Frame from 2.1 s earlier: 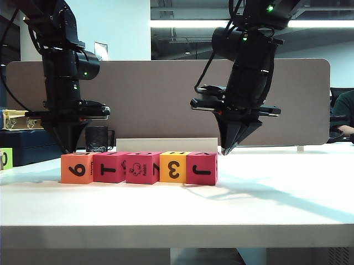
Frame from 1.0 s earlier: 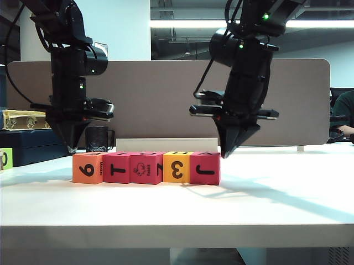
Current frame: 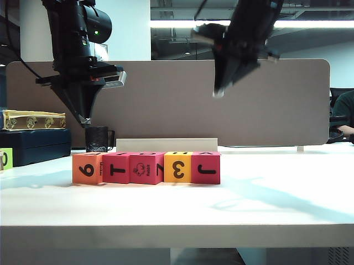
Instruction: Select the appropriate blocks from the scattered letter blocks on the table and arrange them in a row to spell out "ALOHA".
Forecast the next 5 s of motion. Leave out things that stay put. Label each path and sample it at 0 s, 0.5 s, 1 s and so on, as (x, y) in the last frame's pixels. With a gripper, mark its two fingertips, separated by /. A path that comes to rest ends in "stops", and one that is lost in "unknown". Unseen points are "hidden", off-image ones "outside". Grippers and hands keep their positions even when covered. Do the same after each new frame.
robot's left gripper: (85, 127)/(86, 127) (67, 163)/(68, 163) (84, 177)/(86, 177) (97, 180)/(98, 180) (96, 183)/(97, 183) (122, 180)/(124, 180) (122, 180)/(124, 180) (145, 184)/(147, 184) (157, 181)/(158, 181) (149, 183)/(150, 183) (109, 144)/(110, 144)
robot's right gripper: (218, 94)/(218, 94) (219, 56)/(219, 56) (219, 56)/(219, 56) (220, 56)/(220, 56) (220, 57)/(220, 57) (222, 58)/(222, 58) (223, 59)/(223, 59) (223, 59)/(223, 59) (224, 59)/(224, 59) (228, 60)/(228, 60) (228, 97)/(228, 97)

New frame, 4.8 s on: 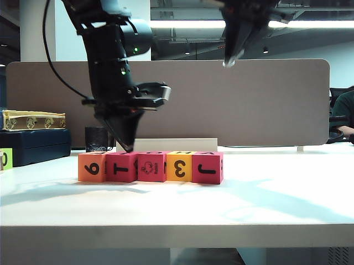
robot's left gripper: (129, 151)/(130, 151) (79, 144)/(81, 144) (75, 158)/(76, 158) (80, 163)/(82, 163) (85, 163)/(86, 164) (81, 162)/(83, 163) (74, 146)/(76, 146) (79, 115)/(81, 115) (99, 95)/(100, 95) (52, 55)/(54, 55) outside
robot's right gripper: (229, 68)/(229, 68) (229, 119)/(229, 119) (241, 143)/(241, 143) (234, 155)/(234, 155) (226, 157)/(226, 157) (226, 157)/(226, 157) (238, 152)/(238, 152) (249, 75)/(249, 75) (270, 13)/(270, 13) (317, 24)/(317, 24) outside

